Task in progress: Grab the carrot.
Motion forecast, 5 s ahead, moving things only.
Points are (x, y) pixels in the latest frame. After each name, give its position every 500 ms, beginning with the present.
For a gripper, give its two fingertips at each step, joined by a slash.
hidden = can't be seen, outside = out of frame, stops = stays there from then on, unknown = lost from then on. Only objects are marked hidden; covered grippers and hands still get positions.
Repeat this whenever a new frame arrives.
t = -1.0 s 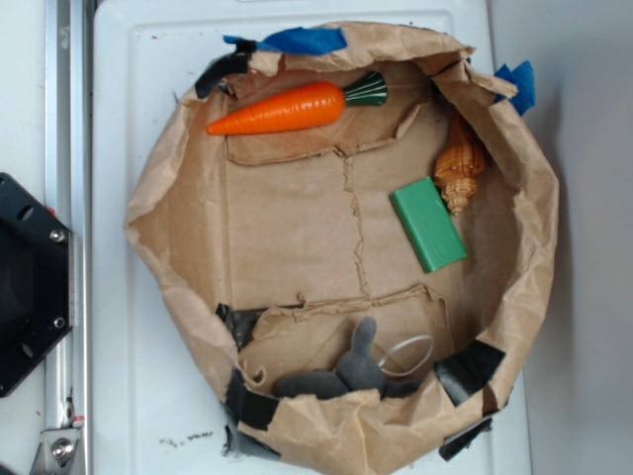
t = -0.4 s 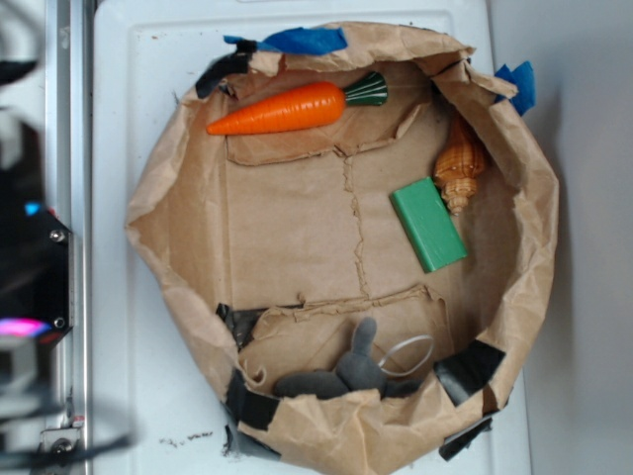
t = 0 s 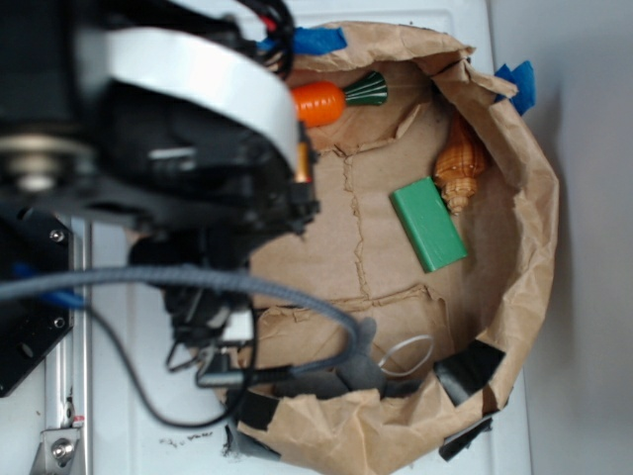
black robot gripper: (226, 272)/(226, 158) (266, 230)/(266, 129) (306, 187)/(306, 99) (322, 166)/(322, 84) (320, 160)/(320, 79) (321, 158)/(319, 77) (324, 143)/(314, 67) (343, 142)/(332, 66) (356, 154)/(346, 79) stops

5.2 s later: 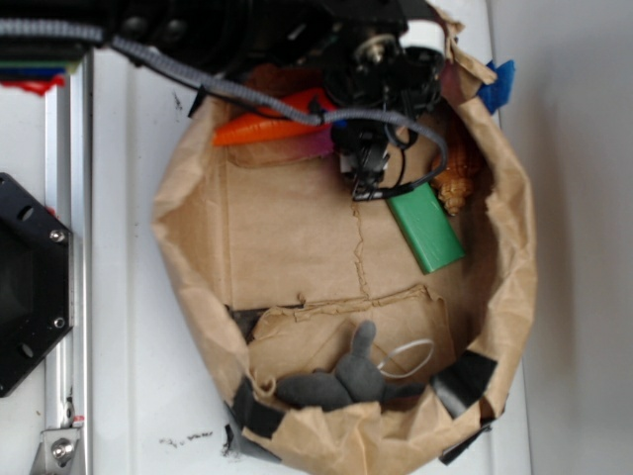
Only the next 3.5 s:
orange toy carrot: (305, 114) (290, 119) (282, 123) (286, 124) (297, 125) (300, 141) (291, 152) (268, 168)
black robot gripper: (357, 151)/(351, 81) (323, 161)/(317, 85) (303, 163)/(295, 84) (306, 154)/(291, 80) (315, 150)/(295, 94) (318, 156)/(302, 114) (309, 167)/(294, 125) (283, 188)/(272, 143)

